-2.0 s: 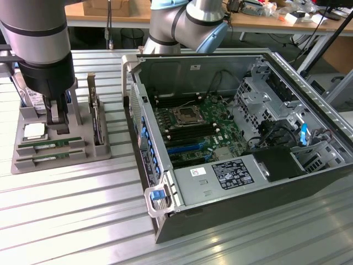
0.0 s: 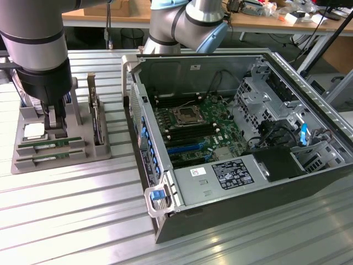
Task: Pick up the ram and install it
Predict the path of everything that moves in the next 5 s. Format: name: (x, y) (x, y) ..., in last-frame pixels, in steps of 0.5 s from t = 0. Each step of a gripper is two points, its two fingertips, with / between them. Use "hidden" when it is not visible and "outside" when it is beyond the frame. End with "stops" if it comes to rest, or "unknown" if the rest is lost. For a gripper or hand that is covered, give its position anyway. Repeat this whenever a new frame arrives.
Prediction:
gripper: (62, 127)/(62, 135) (61, 129)/(61, 136) (60, 130)/(60, 137) (60, 131)/(60, 139) (60, 133)/(60, 140) (60, 134)/(61, 142) (61, 135)/(61, 142) (61, 136)/(62, 143) (61, 137)/(62, 144) stops

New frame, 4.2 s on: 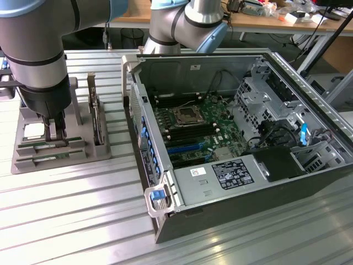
gripper: (62, 137)/(62, 145) (62, 138)/(62, 146) (62, 140)/(63, 147) (63, 141)/(63, 148) (63, 142)/(64, 150) (61, 145)/(62, 153) (61, 147)/(62, 155) (57, 150)/(58, 157) (55, 151)/(55, 158) (55, 152)/(55, 158) (55, 154)/(55, 155)

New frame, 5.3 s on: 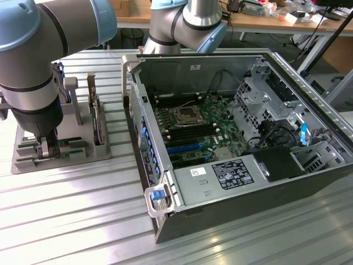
green RAM stick: (50, 156) (49, 154) (48, 152) (47, 150) (46, 147) (44, 145) (43, 143) (43, 142) (42, 141) stops
gripper: (55, 154)/(55, 155) (53, 151)/(54, 152) (53, 149)/(53, 150) (52, 147)/(52, 148) (50, 143)/(50, 145) (49, 141)/(49, 142) (48, 139)/(48, 140) (48, 138)/(48, 139) (47, 137)/(47, 138) stops

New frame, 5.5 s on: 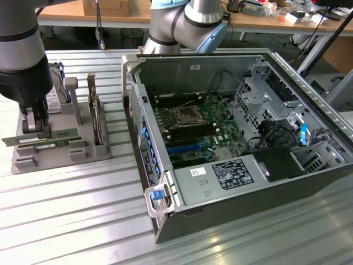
green RAM stick: (40, 137) (39, 136) (38, 135) (37, 133) (36, 131) (35, 129) (35, 127) (34, 126) (32, 124) (31, 122) (30, 120)
gripper: (45, 133)/(45, 134) (45, 132)/(45, 133) (44, 130)/(44, 131) (43, 129)/(43, 130) (43, 127)/(43, 128) (42, 125)/(42, 126) (41, 123)/(41, 124) (40, 121)/(40, 122) (39, 119)/(39, 121) (38, 117)/(38, 118) (38, 116)/(38, 117)

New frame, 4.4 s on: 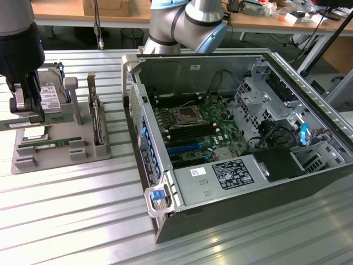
green RAM stick: (31, 122) (31, 120) (30, 119) (29, 117) (28, 115) (27, 113) (26, 111) (25, 109) (24, 107) stops
gripper: (38, 118)/(38, 119) (38, 116)/(38, 117) (37, 114)/(37, 116) (36, 112)/(36, 113) (35, 111)/(35, 112) (34, 109)/(34, 110) (34, 107)/(34, 108) (33, 105)/(33, 106) (32, 103)/(32, 104) (31, 101)/(31, 102) (30, 99)/(30, 100)

